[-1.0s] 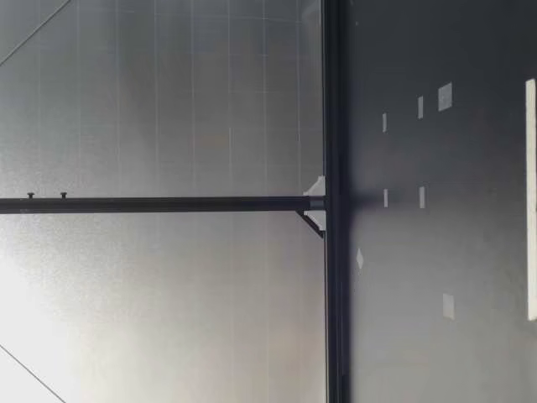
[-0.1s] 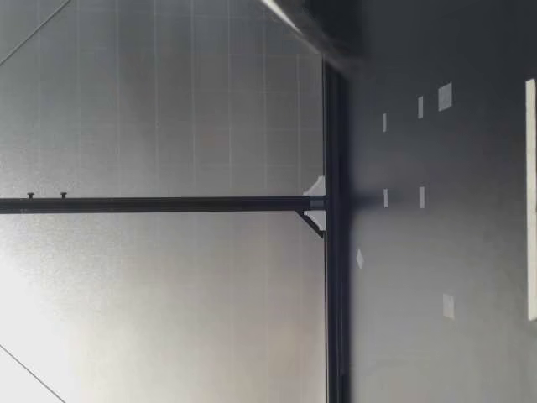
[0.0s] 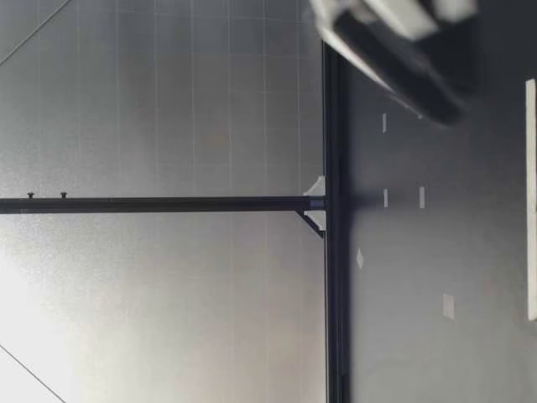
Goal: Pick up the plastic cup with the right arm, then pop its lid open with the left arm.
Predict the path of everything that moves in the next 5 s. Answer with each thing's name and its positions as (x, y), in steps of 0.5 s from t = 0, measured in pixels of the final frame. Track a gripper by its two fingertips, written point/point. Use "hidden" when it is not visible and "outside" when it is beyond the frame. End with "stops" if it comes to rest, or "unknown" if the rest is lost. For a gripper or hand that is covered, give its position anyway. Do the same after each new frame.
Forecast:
clear plastic cup with lid: hidden hidden hidden hidden hidden hidden hidden (382, 274) (283, 216) (309, 244) (376, 236)
right gripper: (466, 88)/(449, 120) outside outside outside outside outside outside (420, 282)/(398, 263) (311, 229)/(294, 219) (345, 258)/(322, 244) (428, 267)/(393, 251)
left gripper: outside outside outside outside outside outside outside (315, 383)/(416, 396) (259, 317)/(376, 315) (204, 293)/(338, 284) (204, 300)/(331, 290)

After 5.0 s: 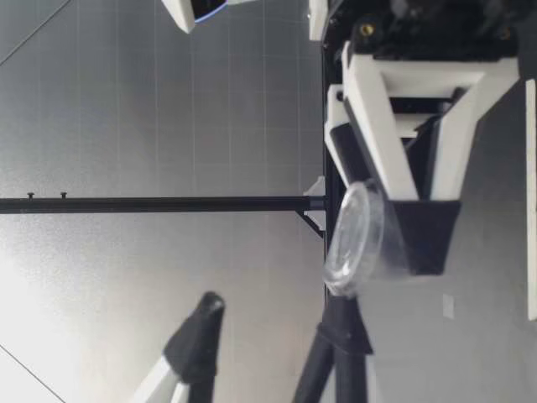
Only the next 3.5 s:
clear plastic cup with lid: (376, 239) (382, 203) (314, 181) (275, 168) (278, 169) (279, 172) (279, 176) (279, 179)
right gripper: (428, 271)/(393, 254) (429, 223)/(398, 216) (353, 205)/(331, 196) (309, 194)/(292, 185) (312, 195)/(295, 186) (313, 198)/(295, 189) (314, 201)/(295, 192) (315, 205)/(295, 195)
left gripper: (213, 296)/(342, 290) (102, 343)/(201, 298) (202, 329)/(230, 290) (267, 314)/(251, 281) (282, 299)/(261, 269) (286, 297)/(265, 267) (288, 297)/(266, 267) (290, 298)/(268, 267)

